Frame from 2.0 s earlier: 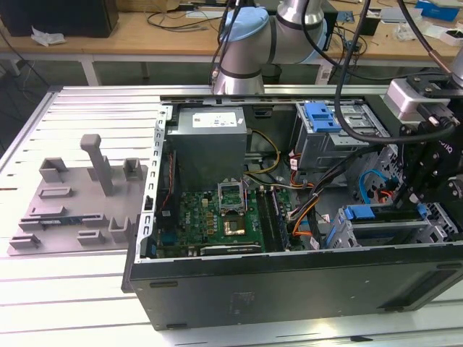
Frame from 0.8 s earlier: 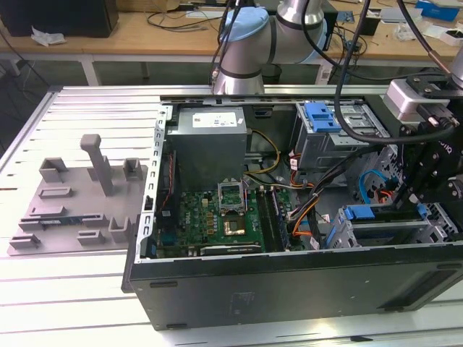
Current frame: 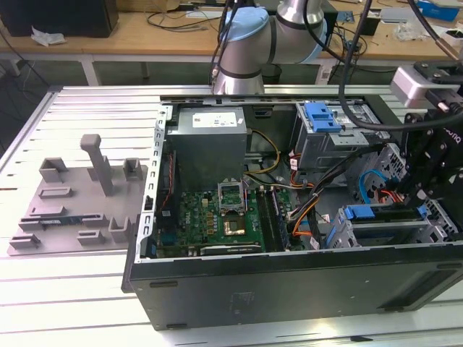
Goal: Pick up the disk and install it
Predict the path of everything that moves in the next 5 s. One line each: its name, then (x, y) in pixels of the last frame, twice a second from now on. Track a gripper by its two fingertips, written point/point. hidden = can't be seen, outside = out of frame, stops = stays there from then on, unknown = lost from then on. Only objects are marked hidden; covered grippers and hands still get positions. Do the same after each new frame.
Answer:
gripper: (406, 191)/(413, 203) (407, 189)/(414, 201) (407, 189)/(415, 201) (407, 189)/(415, 201) (406, 188)/(413, 200) (408, 183)/(416, 194) (414, 176)/(423, 187) (411, 171)/(420, 181) (410, 169)/(420, 178) (403, 168)/(413, 177) (399, 169)/(408, 178)

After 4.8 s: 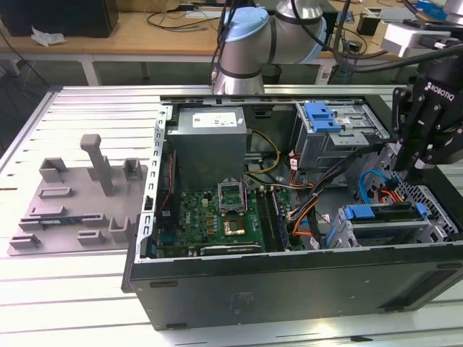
gripper: (401, 168)/(410, 178) (397, 170)/(406, 179) (396, 174)/(405, 183) (395, 175)/(404, 184) (393, 175)/(402, 185) (391, 176)/(399, 185) (391, 177)/(400, 187) (389, 174)/(397, 184) (387, 172)/(395, 182) stops

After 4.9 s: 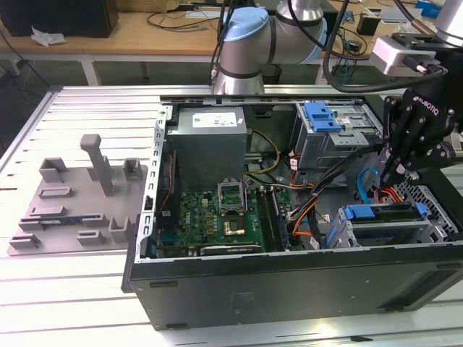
gripper: (388, 175)/(393, 181) (389, 176)/(392, 180) (390, 177)/(392, 180) (391, 178)/(393, 182) (393, 179)/(395, 183) (394, 178)/(396, 182) (398, 184)/(400, 188) stops

